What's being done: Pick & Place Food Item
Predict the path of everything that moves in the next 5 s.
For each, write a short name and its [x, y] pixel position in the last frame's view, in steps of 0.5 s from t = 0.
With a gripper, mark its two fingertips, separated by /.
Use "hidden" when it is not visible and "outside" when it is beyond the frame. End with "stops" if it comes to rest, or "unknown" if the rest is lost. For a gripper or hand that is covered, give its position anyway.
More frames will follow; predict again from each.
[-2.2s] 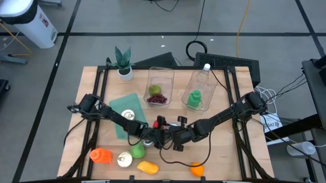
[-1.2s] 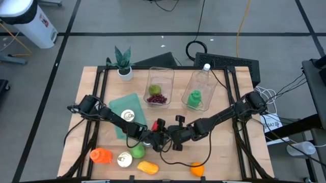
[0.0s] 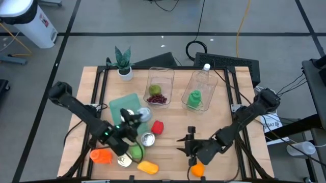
silver tin can: [144, 114] [131, 112] [130, 113] [128, 113] stops
robot's left gripper: [143, 115]/[144, 120] [129, 112]/[130, 117] [124, 112]/[124, 117] [125, 113]/[126, 117] [124, 112]/[124, 116] [125, 114]/[126, 118] [126, 117]/[127, 124] [126, 114]/[128, 124] [127, 111]/[129, 118] [127, 114]/[127, 120] [129, 113]/[129, 120]
robot's right gripper: [177, 147]/[177, 141] [175, 139]/[175, 136] stops

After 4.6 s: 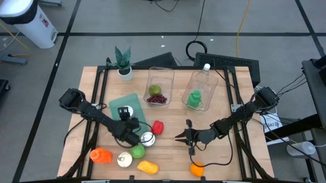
silver tin can: [127, 112] [126, 112] [126, 112] [124, 109] [122, 105] [121, 102] stops
pull-tab tin can: [128, 114] [127, 114] [127, 114] [126, 111] [124, 107] [122, 105] stops
robot's left gripper: [127, 114]/[128, 120] [130, 114]/[130, 121] [132, 121]/[131, 125] [131, 119]/[131, 120] [128, 113]/[127, 114] [125, 109]/[125, 110] [128, 113]/[128, 115] [129, 124]/[128, 126] [123, 124]/[122, 126] [124, 120]/[123, 122] [120, 122]/[120, 124]
robot's right gripper: [175, 140]/[175, 138] [175, 140]/[175, 138] [175, 140]/[175, 138] [175, 140]/[175, 138] [175, 140]/[175, 138] [175, 140]/[175, 138] [175, 140]/[175, 138] [175, 140]/[175, 138] [172, 134]/[172, 132] [168, 129]/[168, 127] [169, 134]/[169, 132]

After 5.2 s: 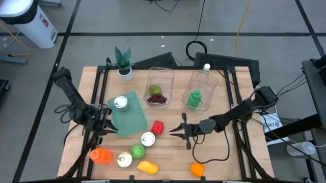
robot's left gripper: [117, 131]/[117, 133] [127, 122]/[126, 124] [130, 116]/[130, 118] [131, 117]/[130, 119] [131, 116]/[131, 118] [131, 116]/[131, 118] [131, 116]/[131, 118] [131, 116]/[131, 118] [127, 111]/[127, 113] [113, 123]/[113, 125] [92, 147]/[92, 150]
robot's right gripper: [169, 134]/[169, 132] [167, 125]/[167, 124] [166, 122]/[166, 121] [167, 125]/[167, 125] stops

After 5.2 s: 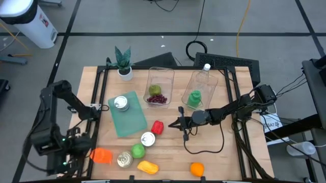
orange bottle: [101, 156] [101, 156] [101, 156] [101, 156] [101, 156] [101, 156] [101, 156] [102, 157] [110, 159] [125, 148] [140, 129]
robot's left gripper: [85, 151]/[85, 153] [93, 148]/[93, 156] [92, 147]/[93, 162] [93, 148]/[94, 159] [93, 149]/[93, 158] [93, 149]/[94, 158] [94, 151]/[94, 157] [95, 152]/[95, 155] [101, 153]/[101, 156] [117, 143]/[116, 146] [134, 117]/[134, 119]
robot's right gripper: [168, 126]/[168, 126] [168, 126]/[168, 126] [168, 126]/[168, 126] [168, 126]/[168, 126] [168, 126]/[168, 126] [168, 126]/[168, 126] [168, 126]/[168, 126] [168, 126]/[168, 126] [168, 126]/[168, 126] [166, 126]/[166, 122] [164, 125]/[163, 109]

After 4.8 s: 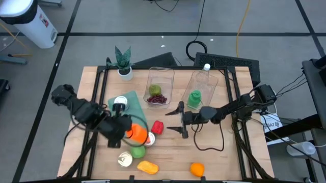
orange bottle: [137, 133] [145, 123] [153, 115] [158, 114] [161, 113] [161, 114] [161, 114] [161, 114] [176, 111] [202, 104] [212, 98]
robot's left gripper: [129, 126]/[129, 129] [139, 111]/[139, 113] [147, 111]/[147, 113] [155, 109]/[155, 111] [157, 110]/[157, 113] [158, 111]/[158, 113] [158, 110]/[158, 114] [152, 111]/[151, 126] [121, 111]/[122, 115] [124, 117]/[124, 119] [124, 116]/[125, 118]
robot's right gripper: [166, 127]/[165, 115] [154, 119]/[155, 103] [154, 118]/[155, 102] [154, 118]/[156, 102] [154, 116]/[155, 101] [154, 113]/[154, 105] [154, 114]/[154, 107] [154, 114]/[154, 107] [166, 111]/[165, 102] [206, 110]/[203, 101] [206, 96]/[208, 89]

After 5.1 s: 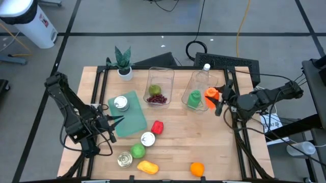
robot's left gripper: [124, 117]/[125, 118] [124, 116]/[125, 118] [124, 117]/[125, 118] [124, 117]/[125, 118] [124, 117]/[125, 118] [124, 117]/[125, 119] [124, 117]/[125, 119] [125, 118]/[125, 120] [131, 114]/[132, 116] [139, 117]/[139, 119] [131, 113]/[131, 115]
robot's right gripper: [206, 95]/[209, 88] [206, 90]/[211, 85] [208, 91]/[212, 86] [206, 93]/[210, 89] [205, 94]/[209, 90] [204, 94]/[210, 89] [204, 92]/[214, 84] [202, 113]/[205, 98] [193, 126]/[193, 125] [181, 131]/[181, 131] [179, 128]/[179, 128]

